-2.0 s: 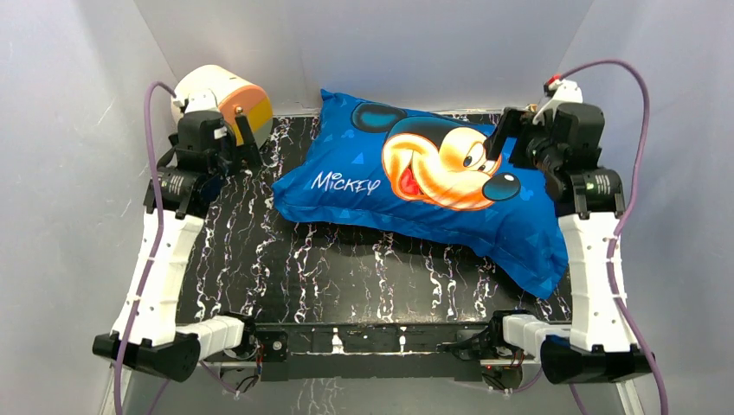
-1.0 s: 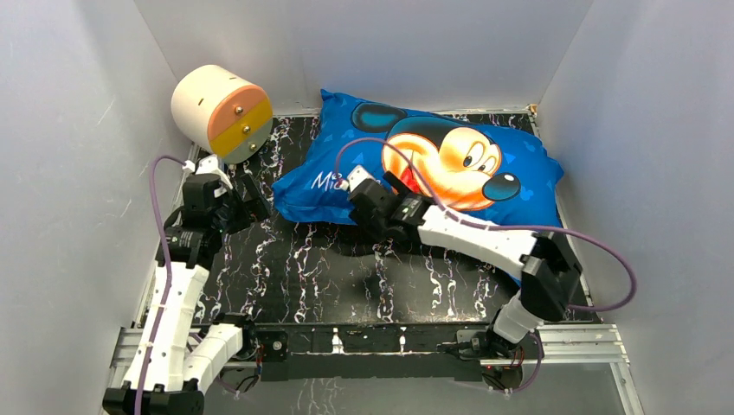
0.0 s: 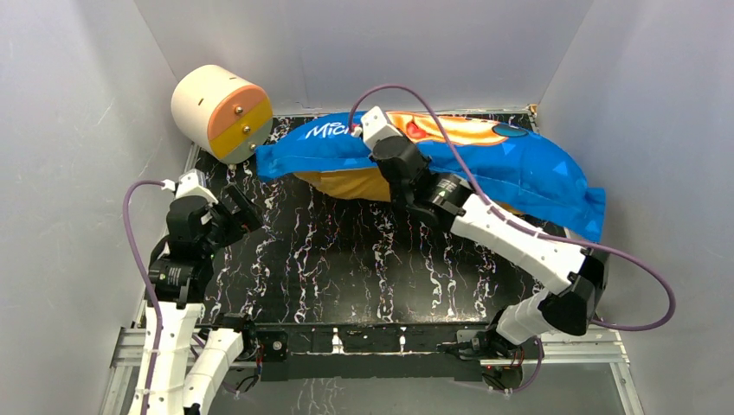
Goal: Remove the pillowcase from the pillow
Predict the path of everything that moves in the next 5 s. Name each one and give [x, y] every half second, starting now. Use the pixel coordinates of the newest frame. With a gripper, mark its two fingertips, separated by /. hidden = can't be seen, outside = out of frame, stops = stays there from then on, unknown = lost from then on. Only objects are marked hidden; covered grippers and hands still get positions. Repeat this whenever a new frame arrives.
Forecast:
blue and orange Mickey pillowcase: [436, 164] [418, 164] [435, 153] [444, 159] [445, 159] [444, 163] [412, 189] [395, 195] [388, 188] [393, 190] [396, 194]
robot's left gripper: [227, 223]/[260, 206] [227, 221]/[260, 204] [280, 213]/[305, 203] [313, 211]/[331, 196] [269, 190]/[291, 174] [252, 170]/[279, 157] [207, 166]/[240, 147] [218, 185]/[248, 165] [241, 203]/[269, 186] [271, 227]/[293, 211] [297, 224]/[298, 224]
robot's right gripper: [407, 145]/[407, 145] [391, 142]/[391, 142] [433, 114]/[433, 114] [434, 121]/[434, 121] [433, 122]/[433, 122] [429, 129]/[429, 129] [412, 135]/[412, 135] [376, 152]/[395, 141] [388, 133]/[422, 122] [397, 197]/[408, 196] [405, 195]/[405, 195]

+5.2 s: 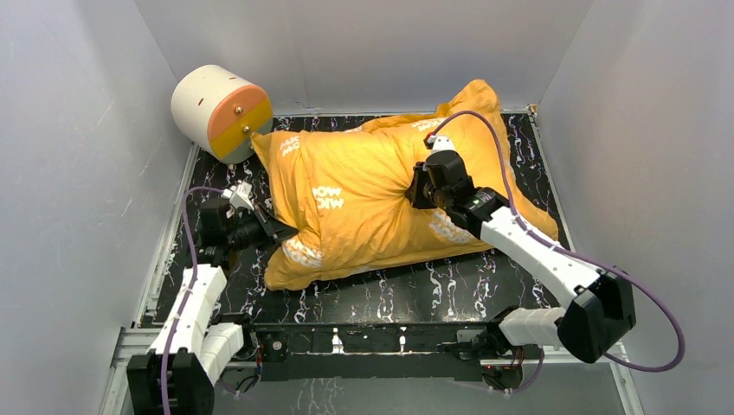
robot's left gripper: [297, 231]/[298, 230] [297, 258]/[307, 252] [269, 251]/[294, 239] [277, 244]/[299, 231] [288, 247]/[308, 233] [287, 243]/[308, 230] [292, 246]/[304, 238] [298, 249]/[302, 246] [301, 251]/[301, 250] [295, 231]/[312, 221] [334, 237]/[351, 236]
robot's right gripper: [406, 194]/[407, 194] [388, 204]/[404, 205] [382, 246]/[410, 244] [383, 242]/[412, 247] [323, 247]/[356, 240] [331, 246]/[357, 236] [321, 238]/[338, 230] [336, 233]/[336, 233] [387, 220]/[388, 220] [382, 227]/[383, 227] [381, 229]/[383, 229]

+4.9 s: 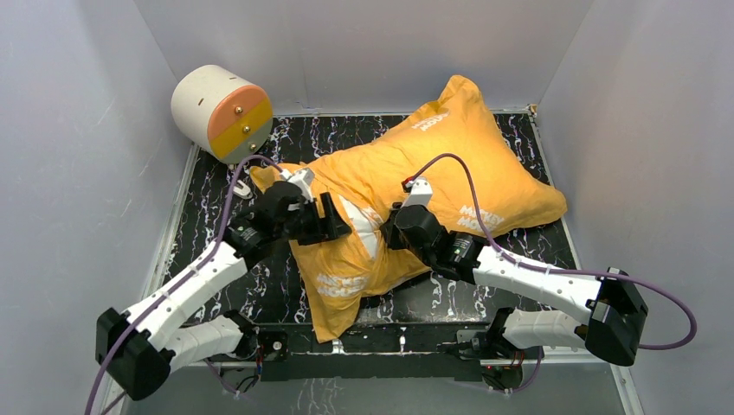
blue and orange Mickey pillowcase: [404, 199] [404, 201] [400, 203] [400, 204] [400, 205] [408, 208] [418, 212] [417, 211] [412, 211] stops
white pillow: [404, 199] [404, 201] [400, 203] [400, 204] [400, 205] [408, 207] [418, 210] [417, 209] [412, 209] stops
robot's left gripper: [330, 234]/[351, 230] [331, 239]/[333, 239] [303, 252]/[304, 251] [294, 252]/[325, 248] [314, 273]/[337, 271] [315, 266]/[317, 266] [302, 272]/[304, 271] [321, 237]/[349, 233] [312, 243]/[313, 242] [309, 244]/[311, 244] [285, 246]/[286, 246]
robot's right gripper: [381, 227]/[382, 227] [389, 230]/[390, 230] [392, 236]/[410, 237] [379, 248]/[404, 244] [362, 264]/[380, 259] [397, 248]/[397, 248] [435, 254]/[435, 254] [399, 262]/[399, 262] [377, 222]/[397, 213] [325, 221]/[343, 204] [373, 163]/[373, 163]

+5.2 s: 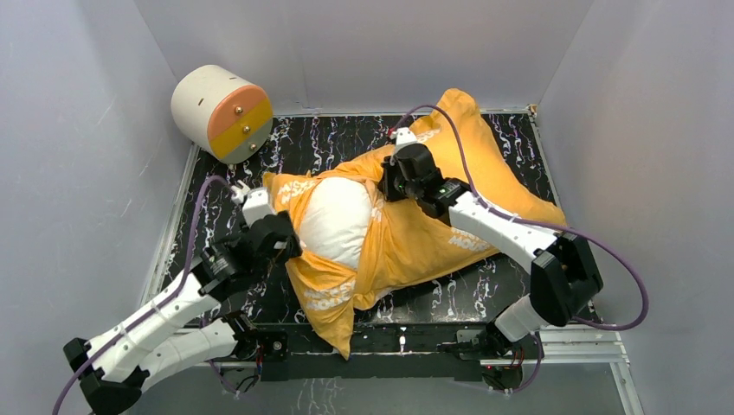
robot's left gripper: [278, 240]/[297, 236] [284, 198]/[310, 198] [279, 196]/[281, 196] [293, 214]/[294, 213] [294, 212]/[295, 211] [280, 208]/[281, 207] [279, 212]/[280, 211] [265, 219]/[287, 205] [278, 252]/[297, 239] [318, 271]/[324, 268] [303, 276]/[304, 275]
robot's right gripper: [380, 188]/[380, 188] [379, 192]/[379, 192] [391, 189]/[391, 189] [376, 181]/[394, 178] [326, 187]/[351, 177] [380, 160]/[380, 160] [367, 158]/[387, 154] [362, 251]/[379, 243] [364, 250]/[364, 250] [367, 245]/[367, 245] [417, 236]/[417, 236]

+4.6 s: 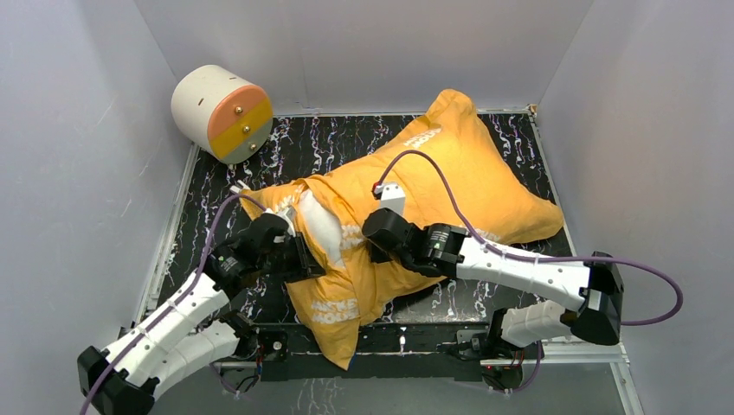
robot's left gripper: [321, 272]/[324, 271] [304, 276]/[305, 276] [310, 277]/[311, 277] [310, 277]/[310, 276] [303, 272]/[304, 271] [289, 249]/[317, 240] [292, 245]/[293, 245] [293, 245]/[296, 244] [292, 214]/[305, 213] [290, 223]/[292, 223] [296, 224]/[297, 223]
robot's right gripper: [369, 243]/[369, 243] [416, 237]/[416, 237] [337, 244]/[352, 236] [311, 255]/[334, 239] [336, 233]/[337, 232] [337, 237]/[337, 237] [347, 236]/[347, 236] [346, 253]/[346, 253] [348, 258]/[348, 258] [349, 258]/[349, 258] [300, 245]/[314, 226]

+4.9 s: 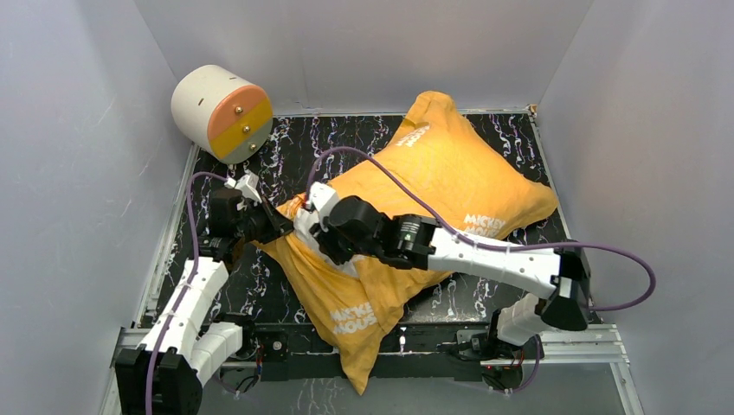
blue and orange Mickey pillowcase: [403, 222] [403, 222] [403, 223] [403, 224] [402, 223] [403, 222] [409, 222] [415, 221] [418, 221] [415, 216] [413, 212]
white pillow: [403, 217] [403, 217] [403, 217] [403, 218] [403, 217] [404, 216] [409, 216] [414, 215] [417, 214] [414, 209] [412, 205]
robot's left gripper: [296, 224]/[297, 224] [297, 224]/[297, 224] [297, 228]/[298, 228] [290, 230]/[290, 229] [288, 232]/[290, 232] [282, 232]/[284, 231] [280, 216]/[294, 211] [284, 209]/[287, 207] [296, 219]/[299, 217] [279, 215]/[282, 213] [277, 230]/[292, 216]
robot's right gripper: [320, 249]/[327, 241] [297, 245]/[313, 218] [304, 234]/[324, 209] [297, 232]/[318, 209] [303, 250]/[319, 221] [321, 226]/[321, 226] [327, 230]/[327, 230] [337, 232]/[337, 232] [353, 237]/[353, 237] [343, 218]/[343, 218] [325, 190]/[325, 190]

